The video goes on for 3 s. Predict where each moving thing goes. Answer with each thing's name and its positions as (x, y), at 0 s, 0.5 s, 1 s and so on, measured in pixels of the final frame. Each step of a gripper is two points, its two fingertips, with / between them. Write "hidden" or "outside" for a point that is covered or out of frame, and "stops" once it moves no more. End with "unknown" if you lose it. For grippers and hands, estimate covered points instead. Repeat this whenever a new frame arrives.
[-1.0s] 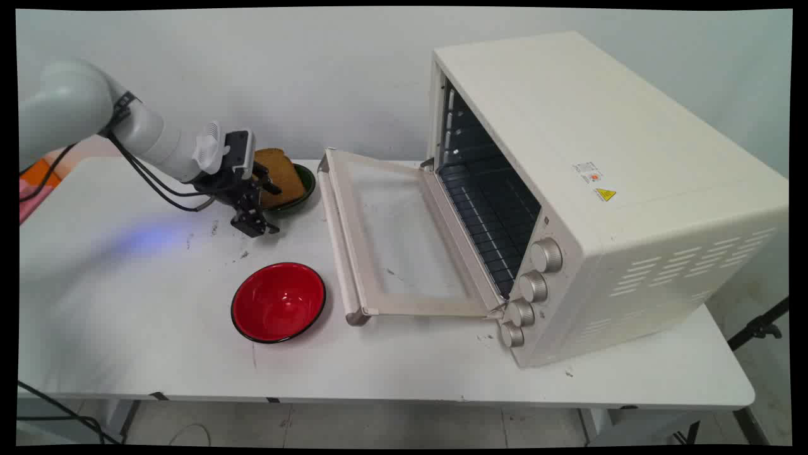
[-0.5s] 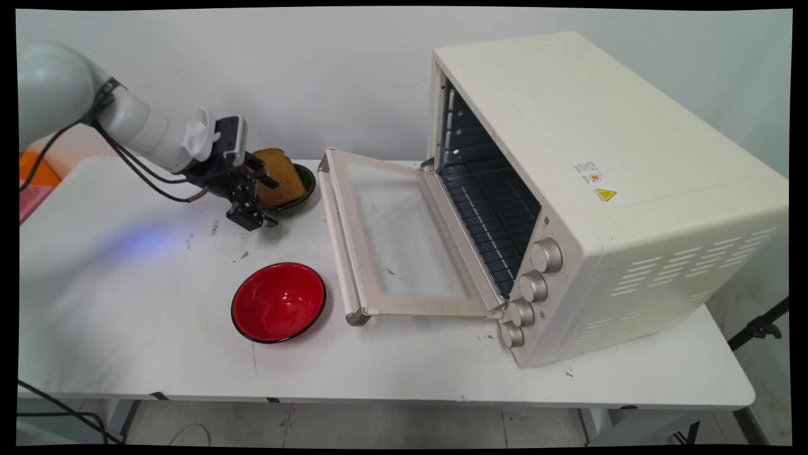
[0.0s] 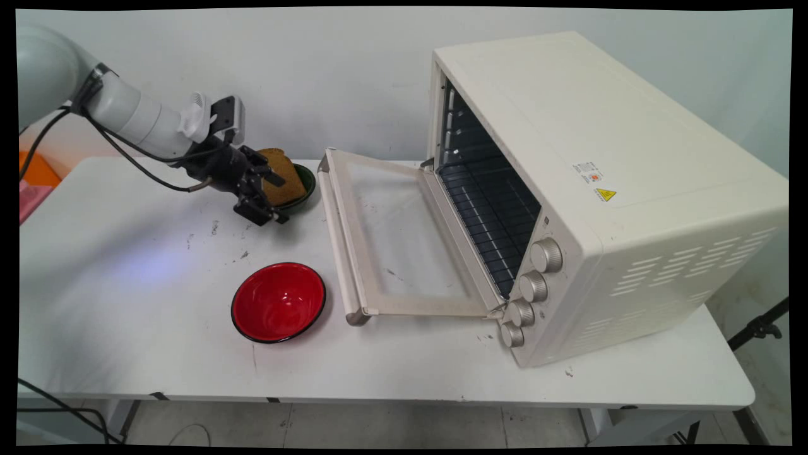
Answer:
oven door with glass window: (401, 236) (401, 236) (401, 235) (402, 235) (407, 227) (439, 210) (472, 193)
black robot gripper: (283, 182)/(285, 220) (305, 197)/(306, 225) (327, 212)/(326, 229) (348, 226)/(345, 233) (356, 219)/(355, 226) (381, 187)/(378, 195) (406, 156)/(402, 163)

